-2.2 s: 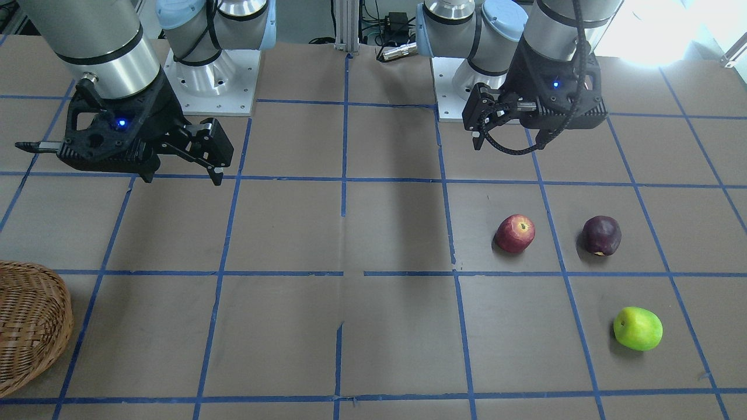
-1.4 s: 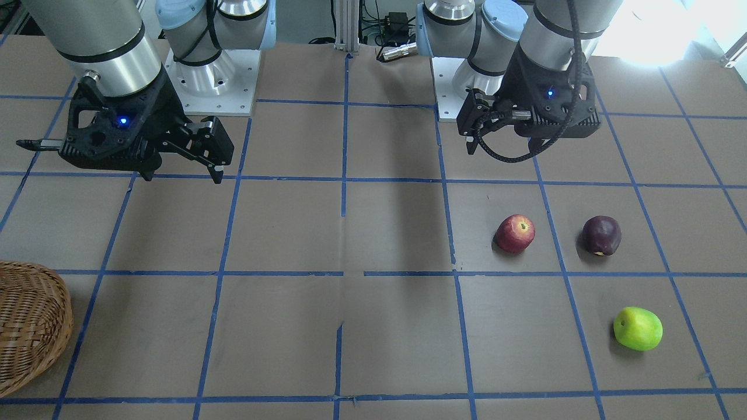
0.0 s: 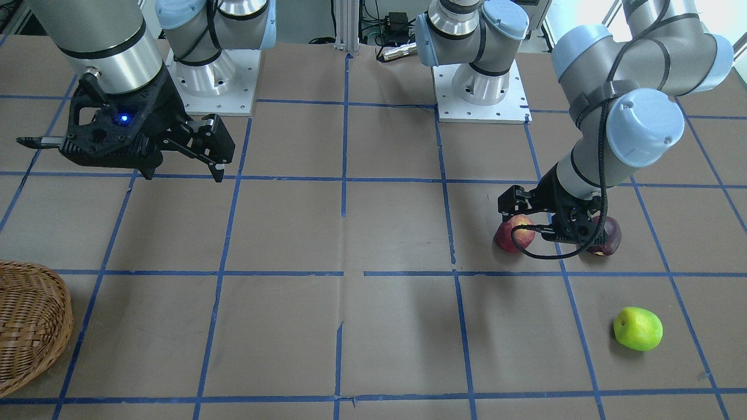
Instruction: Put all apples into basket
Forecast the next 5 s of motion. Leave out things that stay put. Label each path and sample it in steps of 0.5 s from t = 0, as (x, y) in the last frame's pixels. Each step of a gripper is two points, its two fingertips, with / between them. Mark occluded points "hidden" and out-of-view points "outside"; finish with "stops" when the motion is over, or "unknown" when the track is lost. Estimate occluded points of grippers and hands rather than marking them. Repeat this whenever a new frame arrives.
red apple: (515, 233) (515, 233) (510, 233) (452, 233) (398, 234) (364, 244) (331, 255) (321, 258) stops
robot's left gripper: (548, 221)/(502, 216) (542, 235)/(502, 228) (535, 237)/(499, 231) (514, 241)/(482, 235) (399, 233)/(364, 228) (341, 236)/(307, 232) (344, 247)/(300, 242) (446, 257)/(400, 253) (583, 252)/(537, 245) (670, 244)/(626, 234) (640, 239)/(602, 228)
robot's right gripper: (218, 177)/(155, 175) (221, 178)/(157, 176) (221, 178)/(158, 176) (223, 180)/(160, 178) (223, 180)/(159, 179) (223, 184)/(160, 182) (220, 184)/(157, 182) (212, 177)/(146, 175) (258, 217)/(199, 216) (318, 238)/(269, 237) (342, 250)/(299, 249)

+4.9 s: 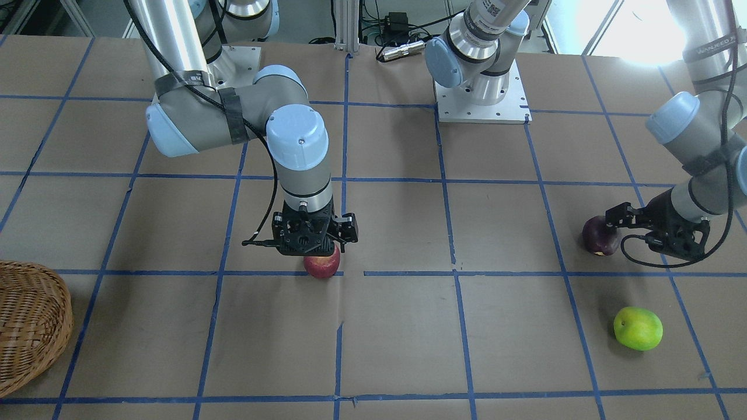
red apple: (321, 258) (321, 258) (322, 260) (248, 276) (155, 296) (68, 315) hidden hidden hidden hidden hidden
dark purple apple: (600, 236) (600, 236) (599, 239) (542, 245) (471, 252) (402, 258) (367, 254) (333, 250) stops
robot's left gripper: (644, 239)/(605, 229) (622, 237)/(588, 226) (609, 242)/(579, 232) (626, 254)/(591, 241) (550, 253)/(514, 240) (422, 255)/(383, 248) (344, 242)/(307, 236) (339, 246)/(297, 241) (388, 254)/(340, 250) (512, 271)/(461, 261) (645, 311)/(594, 297)
robot's right gripper: (340, 248)/(296, 247) (342, 256)/(300, 255) (342, 260)/(302, 260) (331, 272)/(296, 272) (240, 295)/(199, 292) (89, 315)/(43, 318) outside outside outside outside (203, 285)/(144, 288)

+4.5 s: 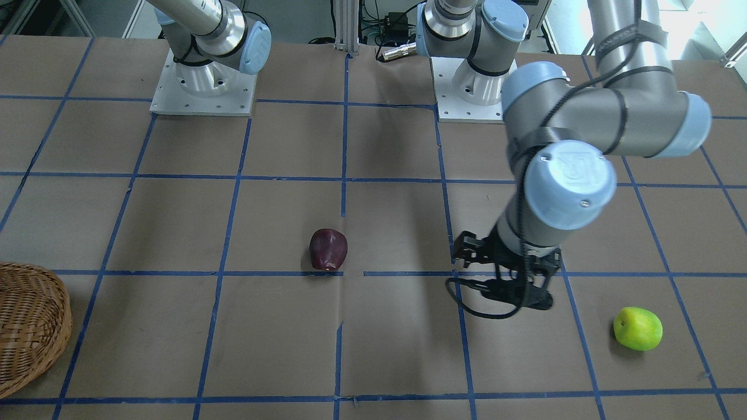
dark purple apple: (328, 250) (328, 250) (328, 250) (319, 252) (303, 257) (286, 261) (196, 282) (51, 314) hidden hidden hidden
green apple: (637, 329) (637, 329) (637, 329) (621, 322) (589, 308) (558, 295) (474, 274) (354, 249) hidden hidden hidden
robot's left gripper: (521, 273)/(470, 263) (650, 313)/(599, 299) (676, 342)/(626, 324) (673, 349)/(626, 331) (659, 347)/(616, 330) (627, 323)/(594, 311) (501, 291)/(470, 284) (361, 252)/(328, 252) (323, 240)/(290, 240) (329, 251)/(285, 251) (373, 238)/(324, 236)
robot's right gripper: outside (216, 282)/(157, 285) (334, 252)/(285, 248) (350, 246)/(308, 246) (344, 247)/(304, 247) (336, 252)/(299, 252) (228, 277)/(186, 273) (73, 311)/(23, 313) outside outside (114, 291)/(53, 304)

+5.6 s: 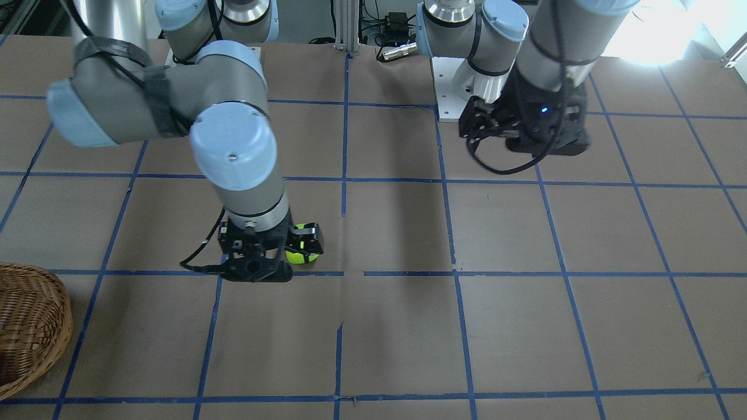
green apple: (302, 244) (302, 244) (299, 245) (255, 260) (173, 285) (42, 322) (18, 332) (24, 334) stops
robot's left gripper: (527, 154)/(471, 150) (585, 115)/(528, 118) (568, 134)/(514, 140) (536, 136)/(481, 139) (523, 135)/(468, 138) (519, 136)/(465, 139) stops
robot's right gripper: (302, 259)/(250, 258) (325, 243)/(282, 243) (324, 244)/(284, 245) (304, 251)/(270, 253) (175, 288)/(133, 291) (36, 329)/outside (33, 317)/outside (37, 295)/outside (121, 251)/(51, 262) (194, 204)/(122, 210) (194, 176)/(119, 183)

